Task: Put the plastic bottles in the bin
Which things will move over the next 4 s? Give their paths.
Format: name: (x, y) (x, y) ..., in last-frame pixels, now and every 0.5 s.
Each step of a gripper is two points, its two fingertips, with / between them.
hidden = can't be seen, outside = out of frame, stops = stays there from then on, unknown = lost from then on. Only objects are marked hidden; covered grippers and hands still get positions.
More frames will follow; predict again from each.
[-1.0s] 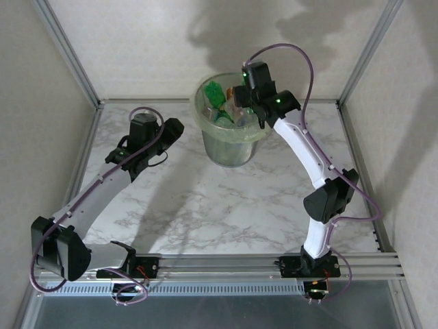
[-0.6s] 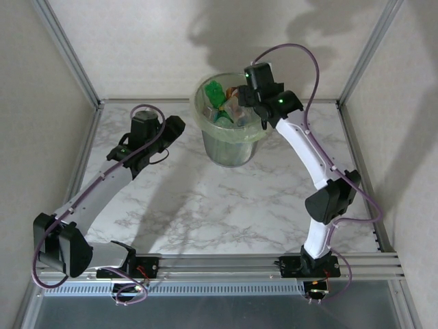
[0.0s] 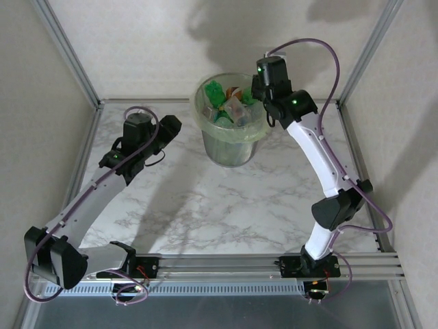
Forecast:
robot's left gripper: (168, 131)/(178, 121) (164, 137)/(174, 127) (163, 140)/(173, 130) (139, 131)/(157, 115) (115, 170)/(136, 155) (114, 158)/(138, 146) (111, 166)/(133, 155) (119, 163)/(142, 156) (119, 163)/(142, 155)
robot's right gripper: (260, 81)/(273, 83) (257, 84)/(265, 85) (256, 90)/(267, 91) (292, 99)/(321, 110) (308, 169)/(332, 182) (321, 172)/(341, 188) (301, 157)/(324, 164) stops

